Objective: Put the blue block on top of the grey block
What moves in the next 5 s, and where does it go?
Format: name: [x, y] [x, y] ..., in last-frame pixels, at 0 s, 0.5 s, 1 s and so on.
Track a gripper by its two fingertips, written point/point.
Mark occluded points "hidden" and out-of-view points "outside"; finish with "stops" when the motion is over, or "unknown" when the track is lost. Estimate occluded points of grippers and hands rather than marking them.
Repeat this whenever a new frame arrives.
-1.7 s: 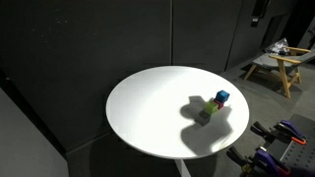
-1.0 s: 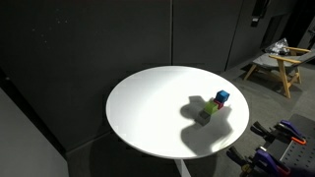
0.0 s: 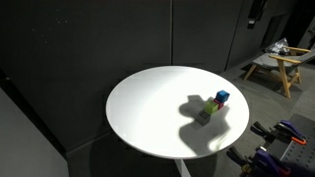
gripper: [258, 21]/[251, 29] [244, 27]/[236, 31] [231, 35]/[223, 39] [227, 47]/[219, 50] [222, 57]/[214, 60] [221, 61]/[212, 65] [221, 61]/[212, 65] [221, 63]/[213, 67] [225, 68]/[216, 72] [231, 73]/[221, 77] [233, 78]/[224, 82]

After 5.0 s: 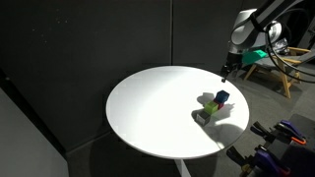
blue block: [222, 97] [222, 97] [222, 97] [222, 97] [222, 97] [222, 97] [222, 97] [222, 97] [223, 96] [223, 96] [223, 91]
gripper: [233, 78]/[224, 82] [234, 83]/[225, 88] [232, 87]/[223, 93] [231, 89]/[222, 94] [230, 88]/[221, 93] [229, 88]/[220, 93] [229, 89]/[220, 94] [229, 91]/[221, 96] [227, 93]/[222, 96] [227, 92]/[223, 96] [227, 87]/[223, 91]

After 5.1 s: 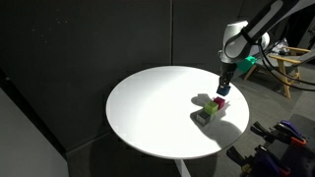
blue block: [223, 90] [223, 85] [223, 84] [222, 87] [218, 92] [214, 97] [212, 100] [209, 104] [207, 107] [205, 107] [204, 108]
gripper: [227, 86]/[223, 90] [227, 81]/[224, 85] [227, 79]/[224, 84] [226, 82]/[222, 87] [222, 86]/[217, 91] [219, 91]/[214, 96] [215, 95]/[210, 101] [213, 100]/[208, 105] [212, 102]/[207, 107] [209, 101]/[204, 107] [208, 103]/[203, 108]

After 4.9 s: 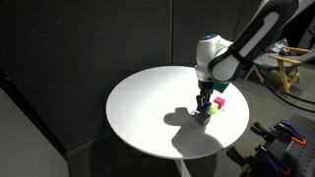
gripper: [208, 102]/[203, 107] [208, 104]/[203, 110] [209, 103]/[203, 110] [209, 99]/[201, 108] [214, 93]/[205, 102] [224, 90]/[215, 99] [232, 85]/[222, 93] [237, 78]/[226, 85] [241, 74]/[228, 80] [246, 68]/[233, 74] [252, 64]/[238, 70]

